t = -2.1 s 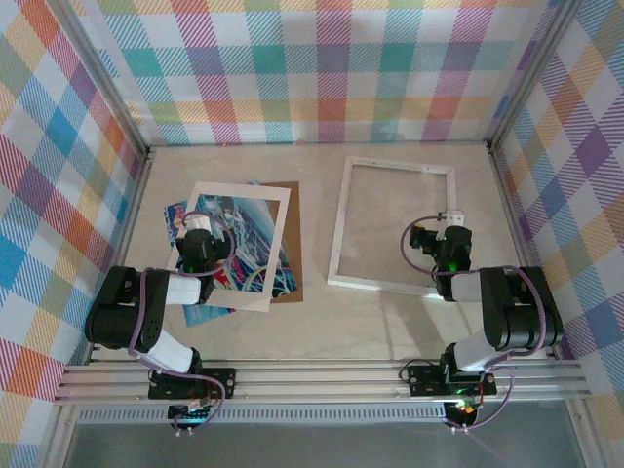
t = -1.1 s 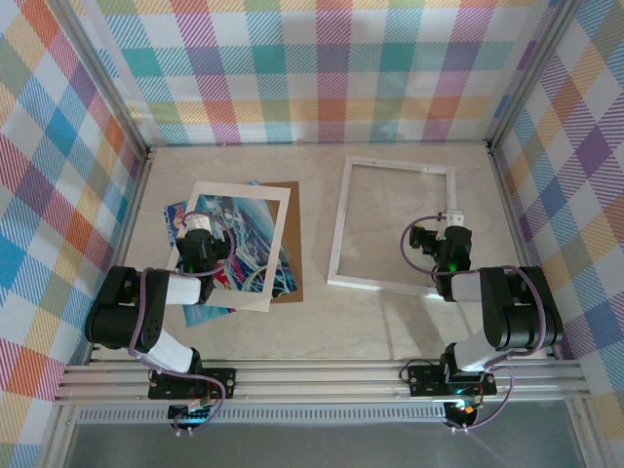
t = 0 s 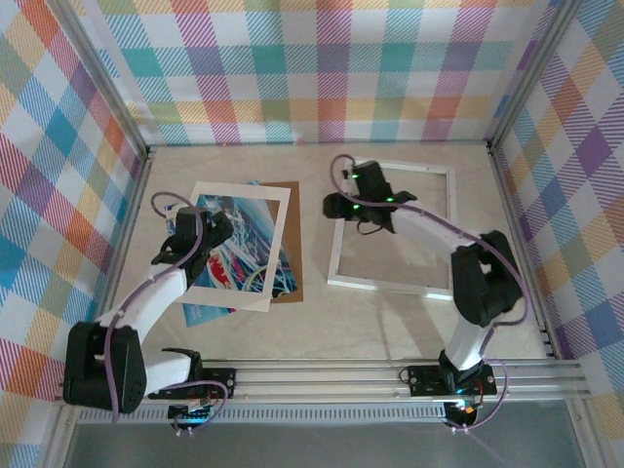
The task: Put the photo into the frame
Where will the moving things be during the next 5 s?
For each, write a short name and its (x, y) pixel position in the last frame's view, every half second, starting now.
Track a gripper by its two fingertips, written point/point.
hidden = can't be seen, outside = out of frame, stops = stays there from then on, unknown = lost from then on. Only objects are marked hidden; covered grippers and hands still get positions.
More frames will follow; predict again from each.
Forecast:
robot's left gripper: (191, 239)/(220, 221) (202, 264)/(228, 244) (204, 273)/(231, 254) (204, 270)/(230, 251) stops
robot's right gripper: (327, 207)/(345, 208) (286, 237)/(298, 237) (279, 237)/(289, 237) (274, 240)/(285, 239) (273, 240)/(285, 239) (270, 234)/(281, 235) (273, 238)/(281, 240) (272, 234)/(279, 235) (284, 239)/(284, 239) (284, 238)/(284, 238) (279, 240)/(280, 241)

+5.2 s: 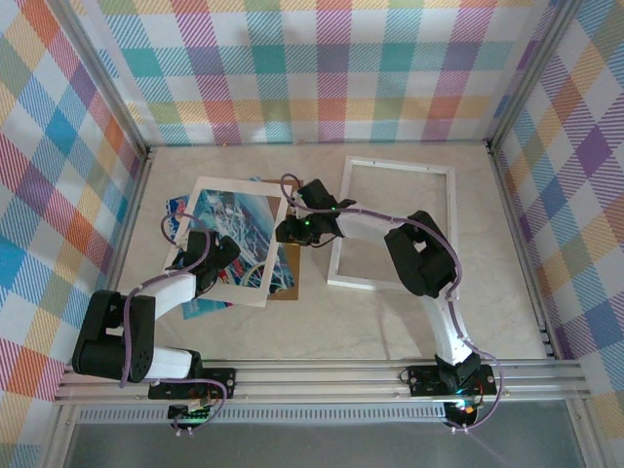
robot's right gripper: (276, 241)/(283, 242) (277, 244)/(286, 246) (273, 243)/(278, 244) (272, 244)/(279, 245) (273, 248)/(287, 248) (270, 245)/(288, 249) (269, 247)/(291, 247) (268, 248)/(293, 246) (270, 248)/(298, 243) (273, 247)/(295, 244) (270, 248)/(292, 245)

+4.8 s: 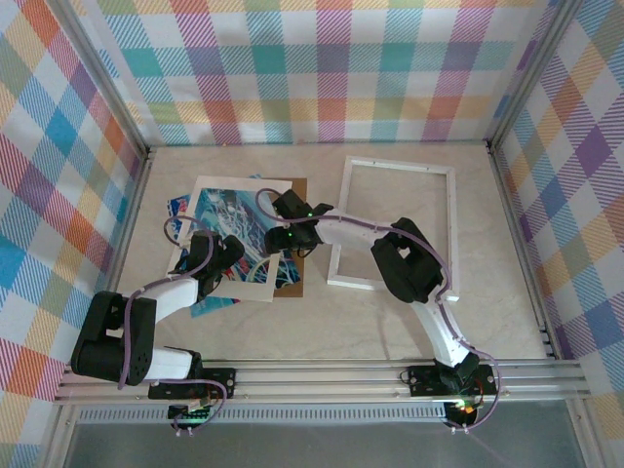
clear plastic sheet: (237, 236) (237, 236) (237, 236) (236, 236) (235, 236) (233, 235) (229, 229) (228, 223) (236, 221) (278, 197) (368, 151)
robot's left gripper: (211, 267)/(235, 247) (211, 267)/(235, 246) (211, 267)/(235, 246) (211, 267)/(235, 247) (210, 269)/(234, 248) (210, 269)/(234, 248) (210, 270)/(234, 249) (210, 273)/(234, 252) (207, 276)/(233, 256) (210, 227)/(240, 211) (271, 214)/(302, 209)
robot's right gripper: (270, 248)/(292, 245) (267, 249)/(288, 247) (268, 241)/(283, 244) (255, 240)/(268, 242) (246, 244)/(263, 243) (235, 239)/(253, 237) (229, 225)/(246, 221) (233, 220)/(247, 216) (252, 222)/(253, 222) (270, 196)/(271, 196) (391, 135)/(391, 136)

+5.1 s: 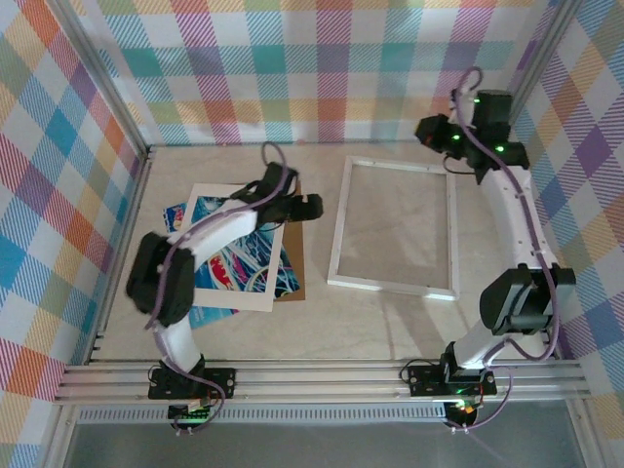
white picture frame: (396, 226) (395, 227) (394, 227) (382, 231) stops
clear plastic sheet: (386, 141) (407, 138) (428, 135) (400, 133) (357, 136) (344, 180) (358, 218) (362, 223) (368, 226) (371, 228) (374, 229)
robot's left gripper: (288, 212)/(317, 209) (333, 217)/(356, 219) (332, 224)/(343, 225) (317, 234)/(324, 234) (268, 223)/(293, 214) (238, 237)/(266, 221) (258, 233)/(285, 218) (268, 234)/(295, 221) (276, 230)/(303, 218) stops
robot's right gripper: (414, 129)/(415, 129) (460, 131)/(461, 131) (461, 127)/(462, 128) (425, 126)/(425, 126) (372, 105)/(372, 105) (366, 170)/(366, 171) (387, 201)/(387, 201) (387, 212)/(387, 212) (398, 214)/(398, 214) (401, 219)/(402, 219) (406, 217)/(406, 217)

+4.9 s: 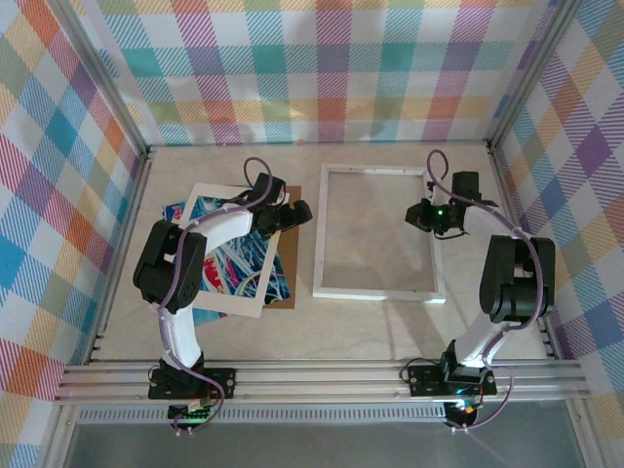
robot's left gripper: (280, 230)/(307, 218) (280, 232)/(307, 219) (281, 232)/(308, 220) (281, 233)/(309, 222) (283, 233)/(310, 222) (283, 231)/(311, 220) (290, 237)/(317, 227) (298, 238)/(326, 228) (298, 237)/(326, 228) (295, 236)/(323, 227) (295, 233)/(324, 224)
robot's right gripper: (405, 218)/(405, 218) (410, 212)/(410, 212) (409, 212)/(409, 212) (411, 215)/(412, 215) (410, 215)/(411, 215) (406, 214)/(406, 214) (404, 214)/(405, 215) (404, 218)/(412, 223) (405, 222)/(418, 230) (407, 219)/(430, 229) (416, 221)/(441, 230)

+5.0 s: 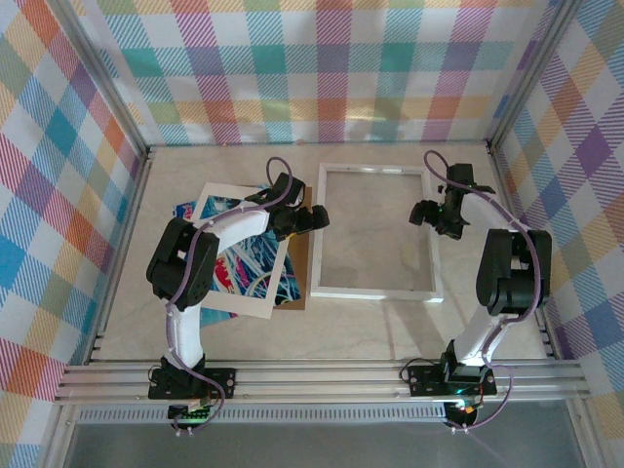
robot's left gripper: (295, 233)/(324, 224) (297, 233)/(325, 223) (297, 233)/(325, 223) (297, 233)/(325, 223) (296, 230)/(324, 221) (254, 219)/(283, 207) (201, 250)/(224, 227) (208, 267)/(229, 242) (217, 271)/(239, 247) (230, 226)/(250, 205) (242, 264)/(268, 246)
robot's right gripper: (415, 222)/(441, 231) (400, 223)/(424, 230) (396, 229)/(420, 236) (400, 224)/(425, 232) (397, 257)/(424, 264) (388, 246)/(420, 254) (312, 228)/(326, 229) (280, 234)/(290, 235) (285, 218)/(296, 220) (294, 193)/(304, 194) (284, 192)/(296, 193)

